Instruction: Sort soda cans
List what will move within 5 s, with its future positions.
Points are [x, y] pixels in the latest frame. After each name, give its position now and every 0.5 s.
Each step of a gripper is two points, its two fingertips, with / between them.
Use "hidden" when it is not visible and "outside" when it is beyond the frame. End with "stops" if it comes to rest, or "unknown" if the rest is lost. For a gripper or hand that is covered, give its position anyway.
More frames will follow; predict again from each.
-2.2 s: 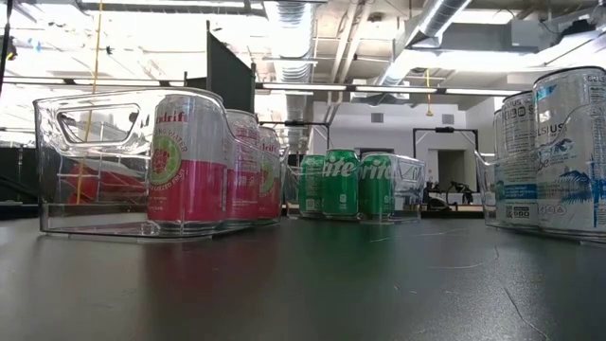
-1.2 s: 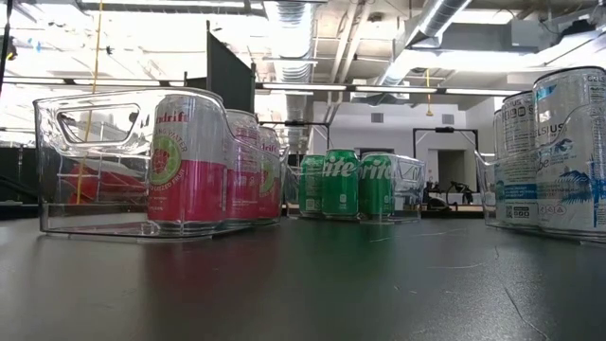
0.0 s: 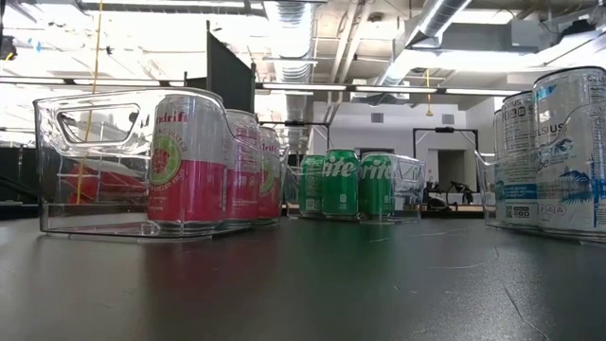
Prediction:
white and blue Celsius can: hidden hidden hidden hidden [239, 4] hidden [374, 9] hidden hidden hidden hidden

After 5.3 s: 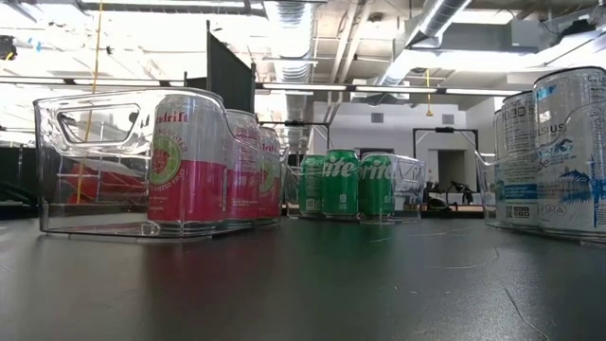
white and blue Celsius can: hidden hidden hidden hidden hidden hidden [488, 11] [523, 24] [571, 17] hidden hidden
right gripper: outside outside outside outside outside outside [466, 0]/[464, 15] [488, 19]/[493, 35] outside outside outside

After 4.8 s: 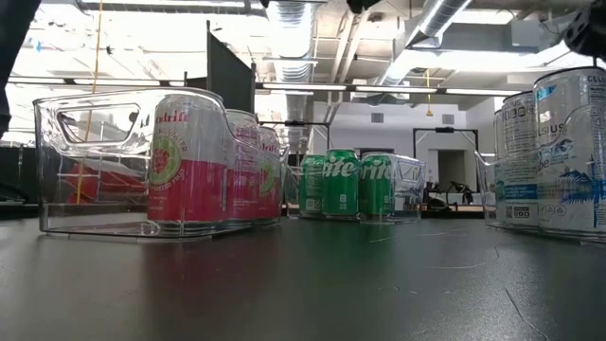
white and blue Celsius can: hidden hidden [599, 35] [600, 38] [600, 38] [601, 41] [603, 62] [604, 81] hidden hidden hidden

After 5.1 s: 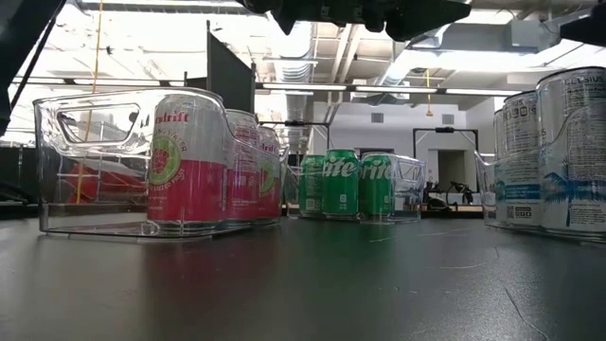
left gripper: [471, 9]/[460, 15] [470, 10]/[460, 17] [445, 6]/[435, 12] [407, 69]/[396, 80] [393, 103]/[383, 111] [364, 104]/[358, 107] [309, 93]/[305, 95] [273, 110]/[270, 112] [262, 123]/[257, 125] [256, 131]/[251, 133] [255, 131]/[250, 133]
right gripper: outside outside outside outside outside outside outside [390, 68]/[394, 69] [393, 124]/[397, 124] [400, 153]/[404, 153] [409, 160]/[413, 159]

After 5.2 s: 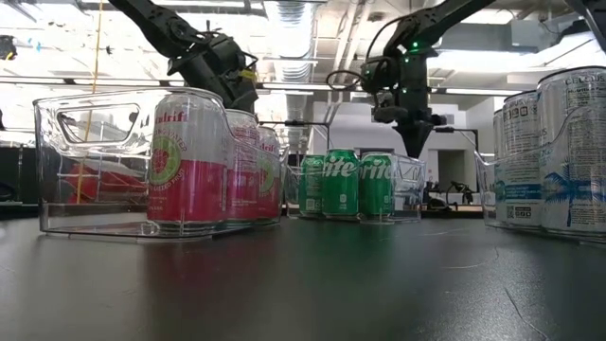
clear plastic bin: [354, 189] [354, 189] [352, 188] [350, 187] [347, 187] [343, 187] [343, 187] [343, 187] [355, 186] [375, 183] [384, 181]
green Sprite can: [377, 186] [377, 186] [372, 185] [367, 185] [364, 185] [361, 185] [361, 185] [361, 185] [369, 184] [389, 183] [398, 181]
green Sprite can: [341, 184] [341, 184] [333, 183] [326, 183] [320, 183] [319, 183] [318, 183] [318, 183] [326, 183] [338, 180] [343, 179]
right gripper: [412, 162]/[416, 161] [412, 171]/[416, 170] [408, 173]/[412, 172] [404, 174]/[408, 173] [402, 166]/[405, 165] [402, 145]/[406, 145] [378, 151]/[382, 150] [376, 169]/[381, 168] [379, 172]/[383, 171] [388, 175]/[393, 173] [393, 172]/[398, 170]

